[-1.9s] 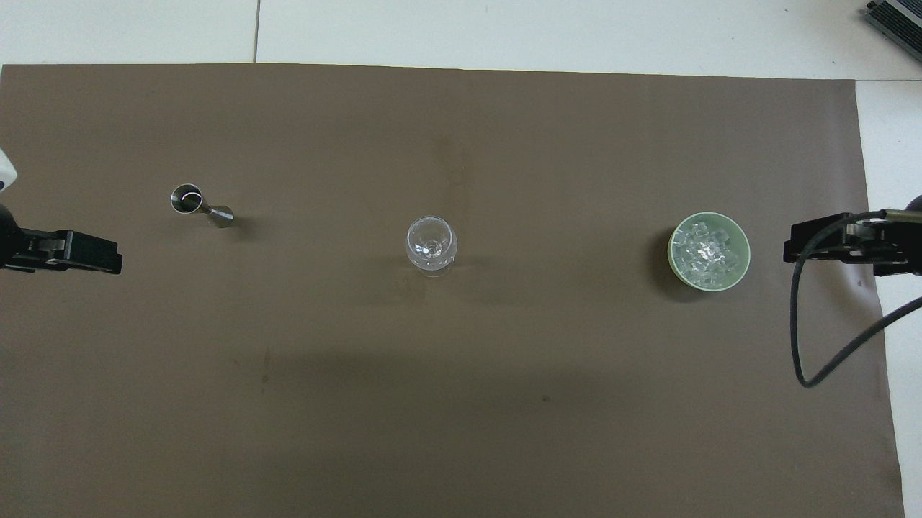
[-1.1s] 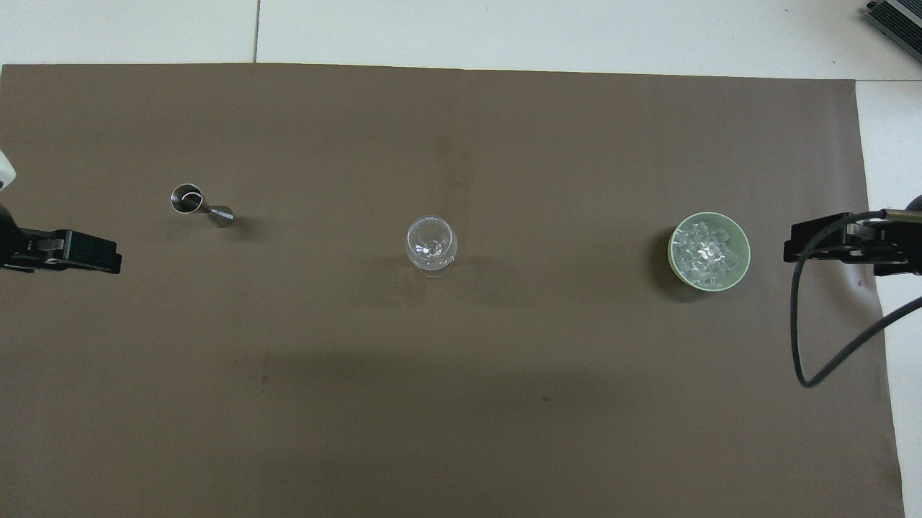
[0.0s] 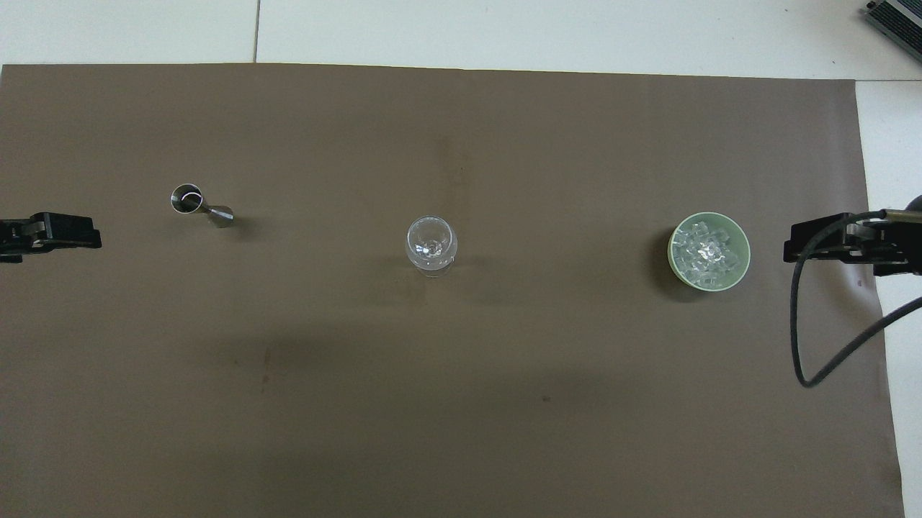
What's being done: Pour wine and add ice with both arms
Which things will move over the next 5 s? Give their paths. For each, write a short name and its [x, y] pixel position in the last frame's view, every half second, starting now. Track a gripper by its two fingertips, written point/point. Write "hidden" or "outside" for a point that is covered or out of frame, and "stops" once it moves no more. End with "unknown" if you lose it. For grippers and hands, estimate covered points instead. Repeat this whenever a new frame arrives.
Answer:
robot's left gripper: [92, 238]/[17, 252] [100, 239]/[40, 270] [114, 228]/[76, 275] [122, 207]/[103, 265] [135, 200]/[128, 260] [138, 201]/[139, 262] [148, 212]/[158, 270] [157, 216]/[171, 269] [148, 217]/[165, 267] [151, 215]/[171, 261] [158, 208]/[180, 253]

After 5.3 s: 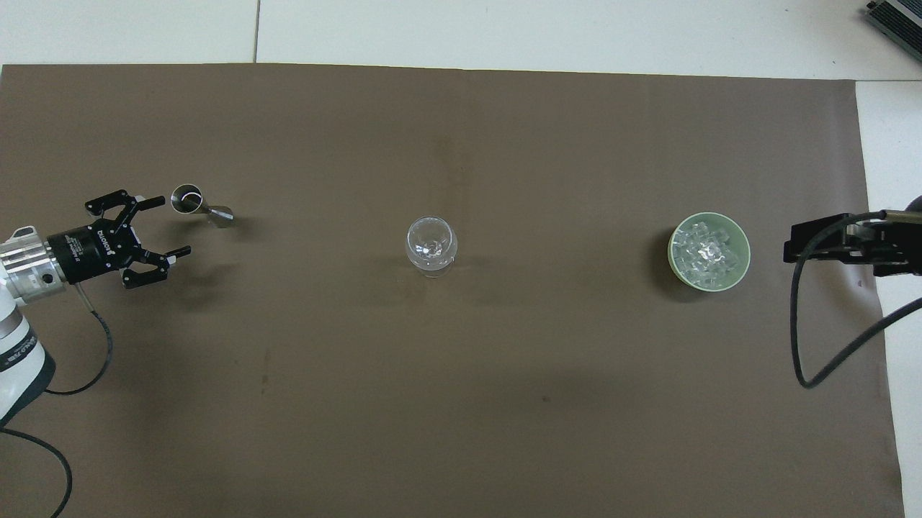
steel jigger: [202, 206] [202, 206] [202, 206] [202, 206] [202, 206] [202, 206] [202, 206] [201, 205] [199, 200] [203, 186] [212, 159]
robot's left gripper: [163, 200]/[187, 245] [175, 200]/[200, 242] [183, 190]/[209, 232] [187, 184]/[214, 226] [189, 184]/[216, 226] [194, 187]/[218, 223] [204, 192]/[220, 215] [209, 198]/[215, 207] [206, 195]/[213, 204] [211, 181]/[218, 190] [220, 156]/[228, 165]

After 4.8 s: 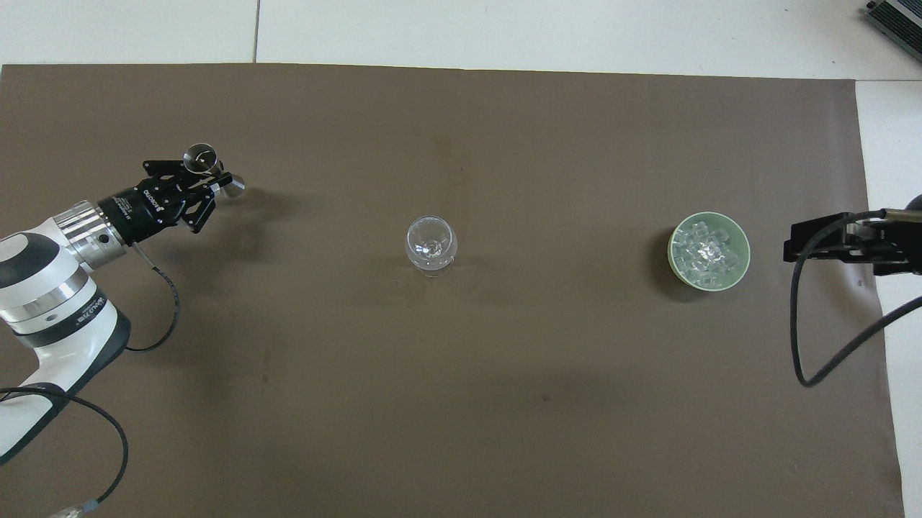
steel jigger: [213, 170] [217, 142] [232, 126] [257, 121] [293, 124] [323, 133] [350, 147] [367, 156] [378, 170] [392, 184] [400, 192]
robot's left gripper: [221, 165]/[228, 174] [226, 136]/[235, 145] [241, 123]/[251, 131] [251, 115]/[261, 123] [298, 121]/[308, 131] [328, 128]/[337, 138] [352, 143]/[361, 153] [370, 153]/[378, 164] [378, 165]/[386, 178] [393, 175]/[400, 188] [398, 182]/[405, 196]

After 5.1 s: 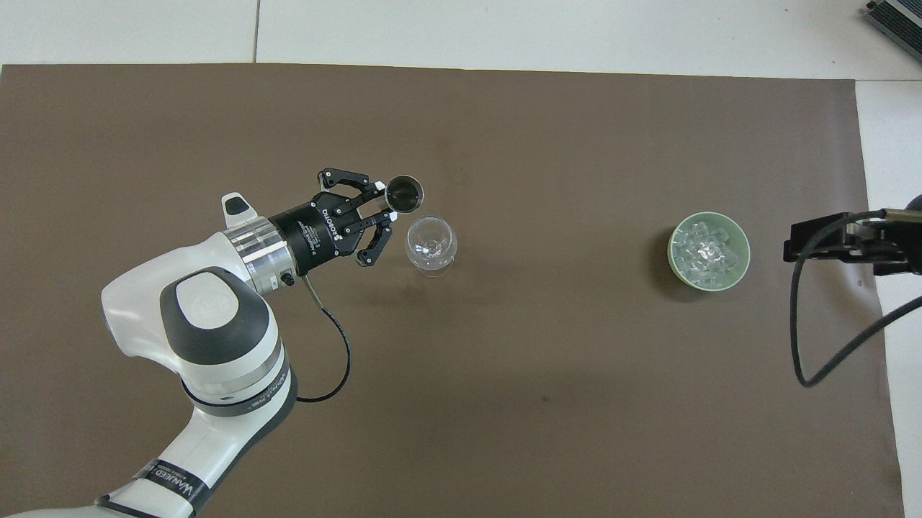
steel jigger: [402, 194] [408, 200] [408, 206] [410, 209] [414, 213] [410, 212] [403, 211] stops

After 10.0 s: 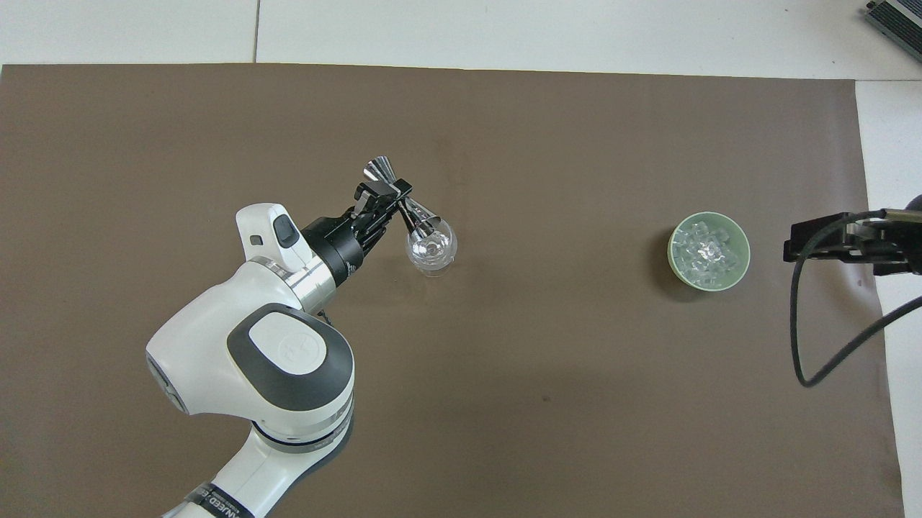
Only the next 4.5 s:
steel jigger: [402, 199] [402, 199] [402, 199] [401, 198] [399, 196] [397, 189] [383, 172] [367, 159] [347, 145] [325, 137]
robot's left gripper: [404, 181]/[401, 191] [404, 181]/[401, 191] [404, 182]/[401, 191] [404, 182]/[401, 191] [400, 180]/[398, 191] [393, 169]/[395, 182] [371, 152]/[376, 165] [352, 142]/[360, 155] [343, 138]/[354, 150] [323, 132]/[335, 143]
robot's right gripper: [875, 263]/[791, 251] [875, 263]/[791, 251] [875, 263]/[791, 251] [875, 263]/[791, 251] [875, 263]/[791, 251] [875, 263]/[791, 251] [875, 263]/[791, 251] [875, 263]/[791, 251] [867, 264]/[782, 253] [866, 246]/[782, 236]

